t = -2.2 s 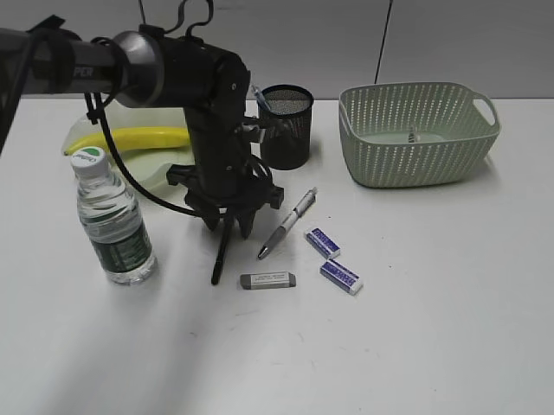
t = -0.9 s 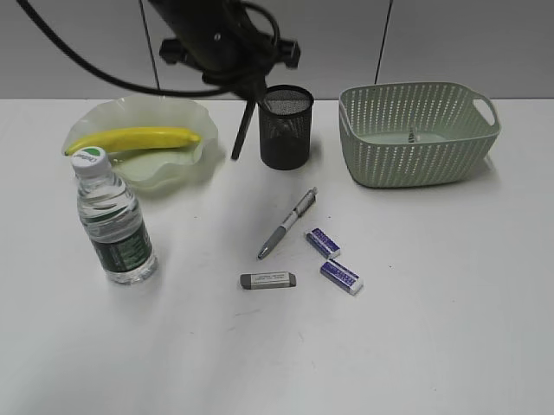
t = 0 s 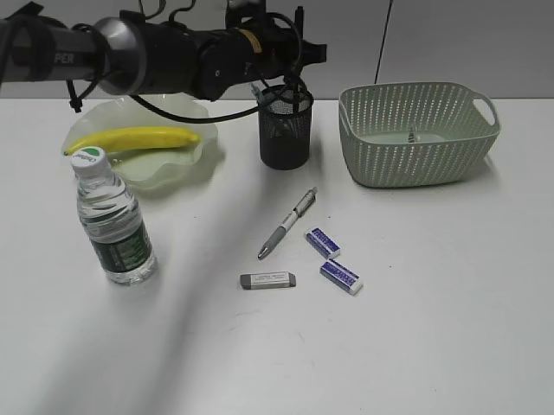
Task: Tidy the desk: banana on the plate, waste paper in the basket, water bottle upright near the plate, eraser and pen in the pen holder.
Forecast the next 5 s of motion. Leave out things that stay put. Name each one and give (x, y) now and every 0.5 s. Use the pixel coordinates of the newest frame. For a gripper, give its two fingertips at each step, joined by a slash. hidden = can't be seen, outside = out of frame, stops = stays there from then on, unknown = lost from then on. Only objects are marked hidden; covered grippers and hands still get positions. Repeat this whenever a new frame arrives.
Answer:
black pen: (296, 60) (287, 79) (286, 116) (286, 116) (286, 116) (286, 116) (286, 116) (286, 116) hidden (286, 116) (286, 116)
robot's left gripper: (299, 50)/(304, 50) (288, 70)/(295, 70) (277, 46)/(300, 45) outside outside stops
robot's right gripper: outside outside outside outside outside outside outside (425, 150)/(453, 144) (269, 151)/(294, 155) (265, 184)/(287, 191) (275, 217)/(297, 224)

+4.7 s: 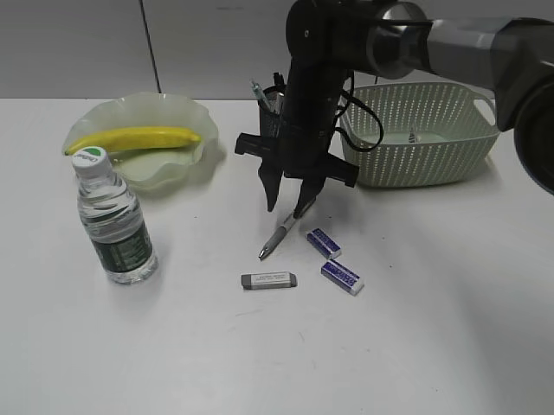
white and grey pen: (288, 223) (288, 223) (284, 223) (314, 156) (299, 75) (288, 60) (283, 67) (288, 96) (291, 111) stops
robot's right gripper: (271, 205)/(294, 212) (274, 228)/(296, 235) (280, 230)/(286, 232) (310, 168)/(317, 169) (295, 76)/(302, 77) (286, 50)/(292, 49) (286, 89)/(291, 88) (286, 92)/(306, 86) (336, 91)/(360, 81) (348, 80)/(376, 69) outside

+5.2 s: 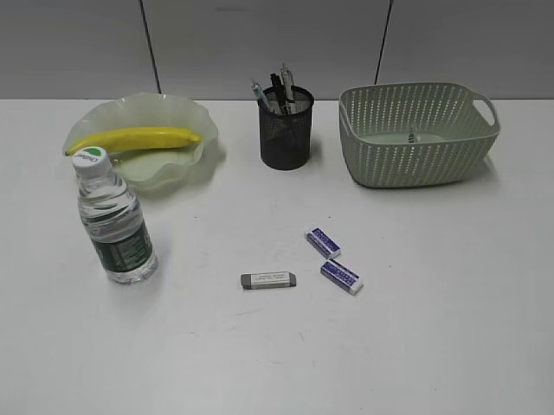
grey eraser with white label: (268, 280) (268, 280) (268, 280) (268, 280) (268, 280) (268, 280) (268, 280) (272, 267) hidden hidden hidden
robot's left gripper: outside outside outside (198, 204)/(213, 219) (246, 220)/(256, 245) (261, 247)/(268, 272) (266, 265)/(273, 289) (268, 270)/(270, 280) (304, 103)/(311, 110) (283, 61)/(292, 63) (286, 82)/(295, 84)

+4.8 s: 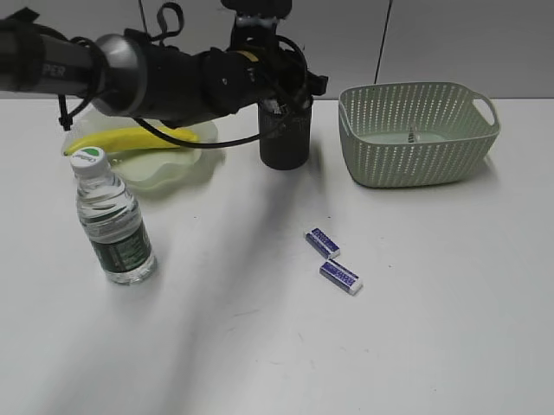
robot's left gripper: (292, 66)/(301, 68) (278, 81)/(289, 83) (276, 82)/(298, 86) outside (151, 37)/(177, 50) outside outside stops
robot's right gripper: outside outside outside outside outside outside outside (537, 218)/outside (354, 194)/(377, 180) (309, 239)/(334, 223) (301, 245)/(326, 230)

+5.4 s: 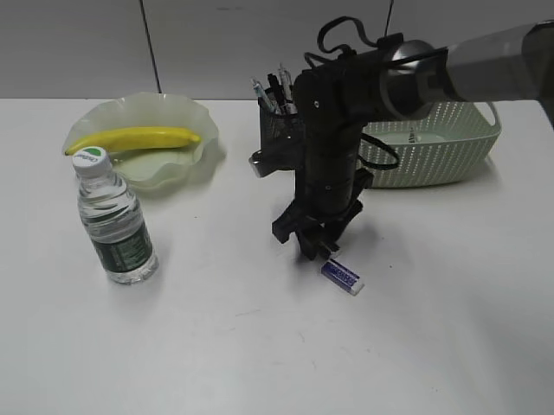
blue and white eraser: (323, 243) (309, 190) (295, 138) (284, 98) (285, 106) (285, 111) stops
robot's left gripper: outside outside outside outside outside outside outside outside outside outside (135, 159)/(157, 167)
robot's right gripper: (307, 254)/(330, 239) (287, 189)/(299, 183) (277, 50)/(291, 45) (280, 84)/(292, 80) (273, 89)/(297, 81) (316, 93)/(345, 83) (371, 83)/(405, 71) outside outside stops

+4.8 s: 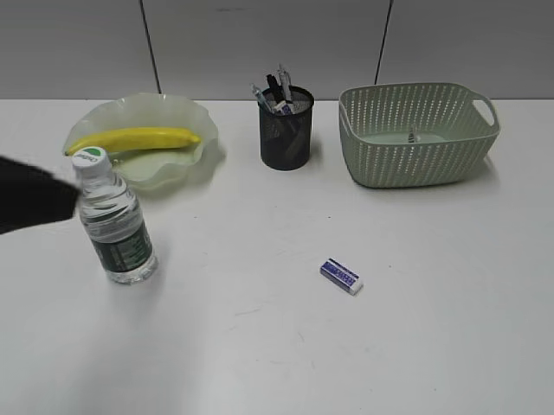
blue and white eraser: (342, 276) (342, 276) (342, 276) (342, 276) (342, 276) (343, 276) (344, 276) (345, 192) (341, 113) (300, 96) (285, 94)
robot's left gripper: (20, 193)/(41, 207) (254, 163)/(274, 171) (341, 216)/(362, 222) (319, 239)/(352, 231) (319, 270)/(356, 256) (326, 282)/(361, 269) (329, 285)/(357, 275) (334, 263)/(348, 259) (331, 101)/(345, 95) (276, 80)/(289, 75) (286, 82)/(298, 78)

